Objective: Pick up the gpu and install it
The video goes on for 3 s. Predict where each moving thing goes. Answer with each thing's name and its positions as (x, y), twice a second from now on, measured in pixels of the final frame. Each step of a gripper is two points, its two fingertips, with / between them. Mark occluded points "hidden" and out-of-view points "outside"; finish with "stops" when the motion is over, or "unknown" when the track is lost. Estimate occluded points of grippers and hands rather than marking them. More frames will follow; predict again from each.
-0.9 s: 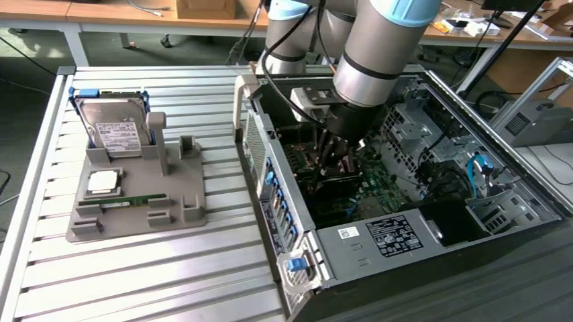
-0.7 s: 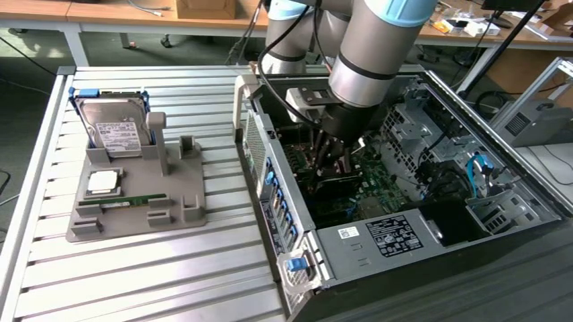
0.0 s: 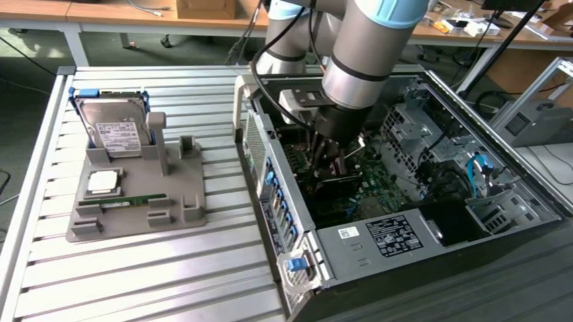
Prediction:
gripper: (311, 181)/(311, 181) (309, 182)/(309, 182) (308, 182)/(308, 183) (307, 183)/(307, 184) (310, 178)/(310, 179) (325, 177)/(325, 177) (335, 176)/(336, 177)

